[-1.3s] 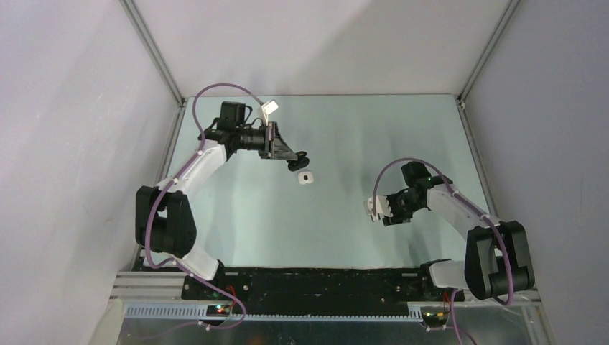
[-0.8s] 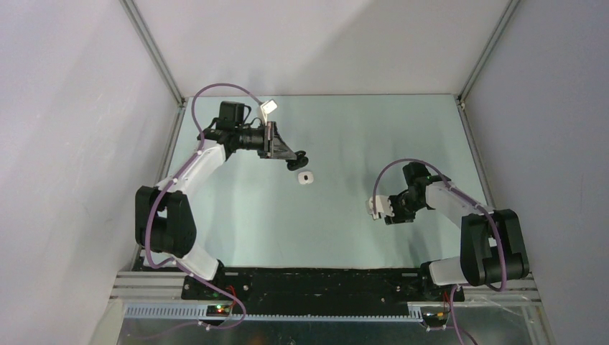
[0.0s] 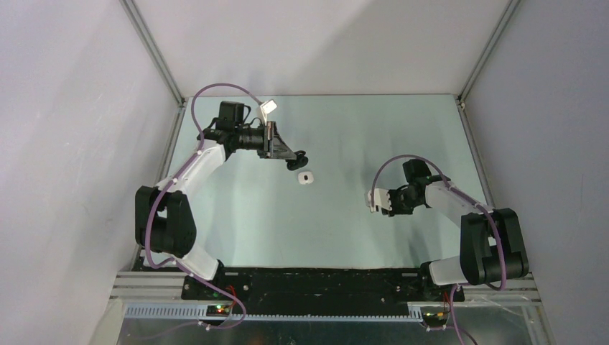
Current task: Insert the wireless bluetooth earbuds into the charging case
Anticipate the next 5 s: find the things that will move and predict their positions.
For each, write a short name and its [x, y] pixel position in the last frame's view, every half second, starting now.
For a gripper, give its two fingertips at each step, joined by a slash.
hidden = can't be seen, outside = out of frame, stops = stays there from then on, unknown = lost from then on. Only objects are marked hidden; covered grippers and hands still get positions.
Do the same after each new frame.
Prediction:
robot's left gripper: [294, 156]/[295, 156] [294, 156]/[295, 156] [300, 152]/[301, 152] [324, 156]/[325, 157] stops
robot's right gripper: [390, 211]/[389, 207] [389, 203]/[388, 201] [369, 180]/[369, 179] [328, 178]/[328, 178] [321, 165]/[321, 164] [320, 162]/[320, 161] [321, 166]/[321, 165] [319, 166]/[319, 165] [318, 167]/[318, 166] [320, 168]/[318, 164] [320, 170]/[318, 160]

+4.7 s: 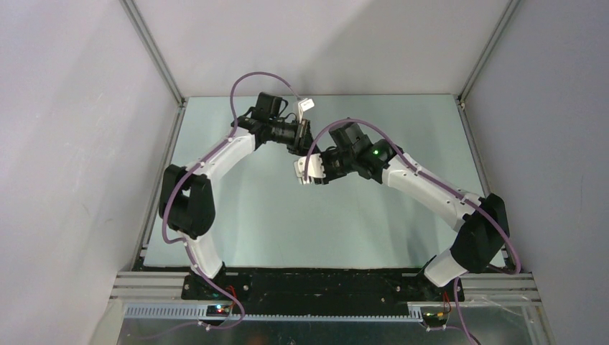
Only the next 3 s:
black charging case: hidden hidden [324, 162] [294, 182] [292, 202] stops
robot's left gripper: [322, 157]/[324, 157] [323, 157]/[324, 158] [322, 158]/[324, 158] [293, 178]/[294, 178] [291, 198]/[293, 198] [284, 196]/[292, 201] [268, 168]/[284, 182]
robot's right gripper: [321, 171]/[319, 163] [318, 160]/[317, 149] [337, 144]/[341, 129] [353, 165]/[362, 154] [355, 163]/[365, 153] [354, 163]/[364, 153] [350, 167]/[361, 154]

